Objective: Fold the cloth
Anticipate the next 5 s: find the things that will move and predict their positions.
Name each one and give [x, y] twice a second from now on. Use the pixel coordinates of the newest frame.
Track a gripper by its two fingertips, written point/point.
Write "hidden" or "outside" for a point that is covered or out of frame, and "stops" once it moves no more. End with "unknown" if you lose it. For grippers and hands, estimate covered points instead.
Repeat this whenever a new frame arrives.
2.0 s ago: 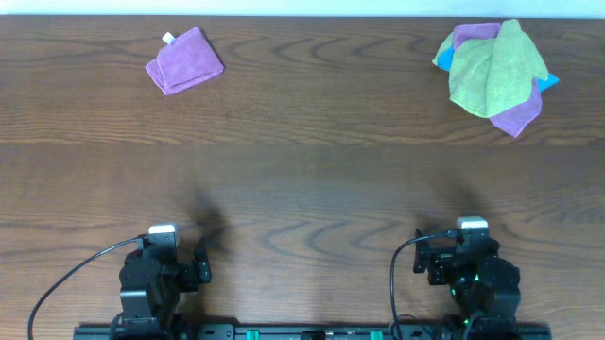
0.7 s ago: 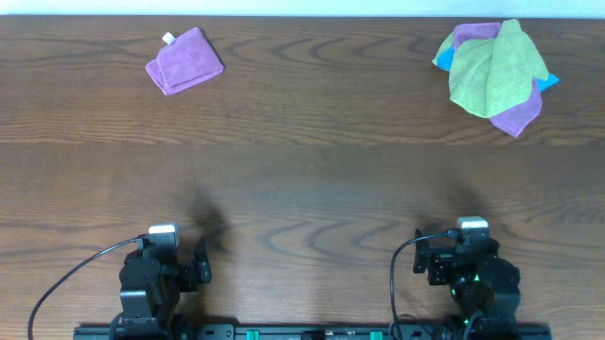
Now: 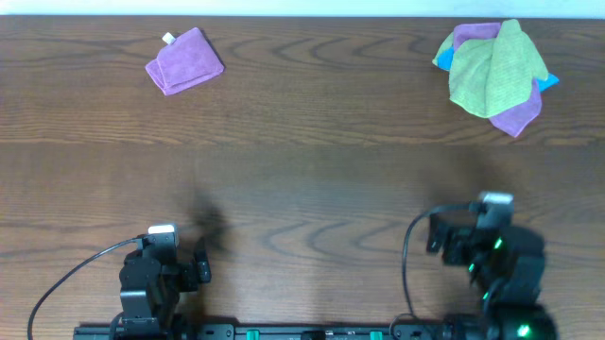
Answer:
green cloth: [495, 72] [495, 72] [495, 72] [495, 72] [495, 72] [493, 71] [492, 62] [441, 75] [342, 136] [308, 144] [322, 145]
robot's right gripper: [435, 207]/[485, 212] [477, 103]/[529, 117] [501, 54]/[548, 70] [497, 55]/[536, 70] [485, 64]/[518, 76] [496, 74]/[497, 74] [513, 47]/[513, 47] [452, 60]/[452, 60] [336, 131]/[336, 131] [332, 123]/[367, 108] [348, 121]/[394, 113]

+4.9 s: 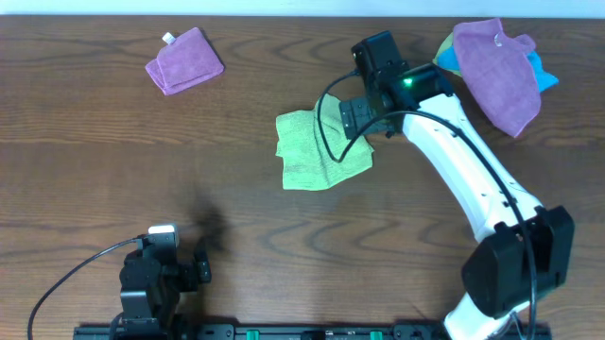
green cloth: [322, 145] [322, 145] [322, 145] [322, 145] [314, 150] [302, 155] [297, 159] [300, 159] [300, 159] [300, 159] [311, 169]
robot's left gripper: [157, 241]/[202, 238] [155, 240]/[201, 237] [174, 237]/[218, 240] [179, 237]/[222, 241] [179, 237]/[222, 241] [180, 237]/[222, 241] [180, 237]/[222, 241] [180, 236]/[222, 241] [179, 233]/[222, 238] [179, 234]/[222, 236] [188, 244]/[214, 225]
robot's right gripper: [351, 120]/[398, 111] [360, 150]/[386, 153] [356, 161]/[372, 164] [357, 153]/[372, 157] [361, 160]/[361, 160] [284, 160]/[289, 159] [292, 187]/[325, 181] [322, 192]/[347, 192] [318, 192]/[337, 195] [320, 193]/[320, 193] [362, 187]/[362, 187]

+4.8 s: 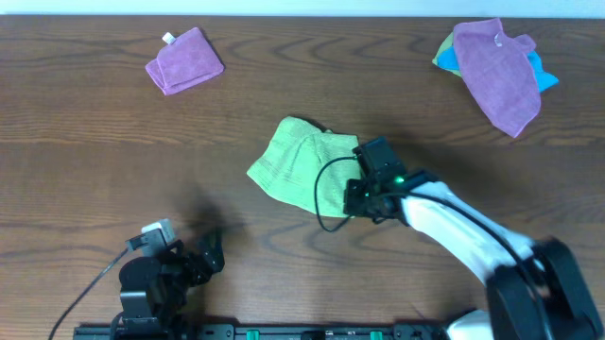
green cloth: [308, 168] [318, 171] [323, 172] [323, 172] [323, 172] [323, 172] [323, 172] [324, 172] [325, 172] [328, 173] [333, 162]
robot's left gripper: [184, 240]/[218, 228] [197, 247]/[212, 222] [211, 251]/[226, 226] [230, 243]/[250, 219] [246, 204]/[275, 189] [251, 187]/[279, 175] [266, 183]/[293, 173] [283, 187]/[304, 180] [289, 189]/[289, 189] [289, 190]/[290, 189] [282, 178]/[282, 178]
robot's right gripper: [354, 202]/[354, 202] [371, 191]/[396, 191] [373, 201]/[408, 207] [361, 213]/[392, 224] [362, 205]/[392, 217] [366, 202]/[395, 215] [365, 200]/[394, 214] [365, 200]/[394, 214] [367, 199]/[396, 213] [374, 200]/[391, 208] [386, 180]/[386, 180]

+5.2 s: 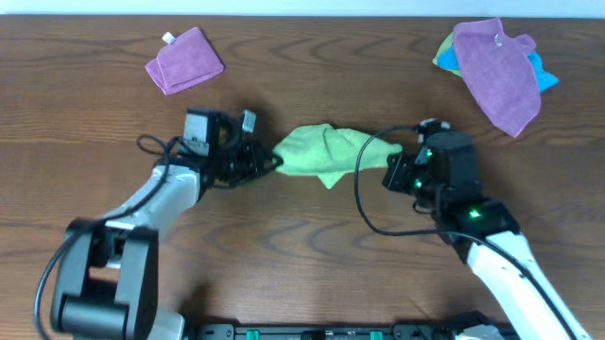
green cloth: [334, 153] [319, 127] [322, 99] [326, 77] [329, 73] [326, 119] [327, 141] [328, 148] [329, 155] [329, 154] [329, 148]
robot's left gripper: [282, 159]/[283, 159] [271, 76]/[272, 76] [262, 56]/[263, 56] [267, 21]/[267, 21] [271, 93]/[271, 93] [266, 145]/[266, 145] [277, 198]/[277, 198] [280, 233]/[280, 233] [284, 184]/[285, 184] [276, 153]/[276, 153] [272, 134]/[273, 134]
robot's right gripper: [389, 156]/[389, 156] [394, 118]/[394, 118] [395, 83]/[395, 83] [399, 23]/[399, 23] [397, 84]/[397, 84] [388, 140]/[388, 140] [393, 188]/[393, 188] [397, 222]/[397, 222] [396, 173]/[396, 173] [388, 153]/[388, 153] [384, 127]/[384, 127]

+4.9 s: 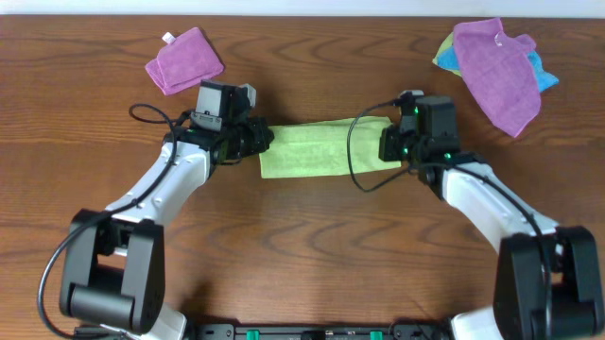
robot's left gripper: [272, 135]/[273, 134] [273, 139]/[273, 139] [257, 138]/[274, 133] [257, 126]/[265, 123] [292, 131]/[292, 131] [287, 145]/[287, 145] [286, 152]/[286, 152] stops
robot's right gripper: [384, 132]/[384, 132] [382, 132]/[382, 132] [374, 135]/[400, 134] [378, 137]/[412, 139] [384, 144]/[424, 154] [381, 160]/[411, 173] [378, 143]/[397, 152] [378, 137]/[391, 145] [380, 136]/[387, 141] [387, 117]/[387, 117] [378, 113]/[389, 119]

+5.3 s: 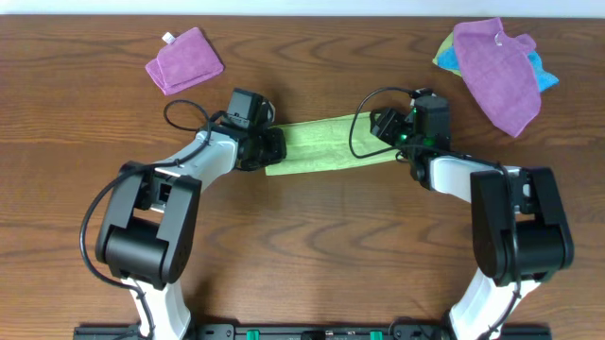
green cloth: [331, 144] [332, 144] [332, 144] [331, 144] [329, 144] [321, 144] [312, 143] [301, 143] [289, 144] [280, 144] [278, 140]
robot's left gripper: [286, 152]/[286, 152] [280, 136]/[281, 136] [286, 142]/[287, 142] [285, 144]/[286, 144] [283, 144]/[284, 144] [279, 144]/[279, 144] [277, 144]/[278, 144] [277, 144]/[278, 144] [270, 139]/[270, 139] [248, 132]/[248, 132] [239, 137]/[239, 137]
robot's right gripper: [372, 113]/[391, 125] [374, 118]/[400, 135] [375, 144]/[407, 167] [375, 144]/[404, 166] [369, 134]/[389, 150] [373, 142]/[373, 142] [349, 130]/[349, 130] [316, 117]/[316, 117] [294, 131]/[294, 131] [286, 140]/[286, 140] [284, 133]/[284, 133]

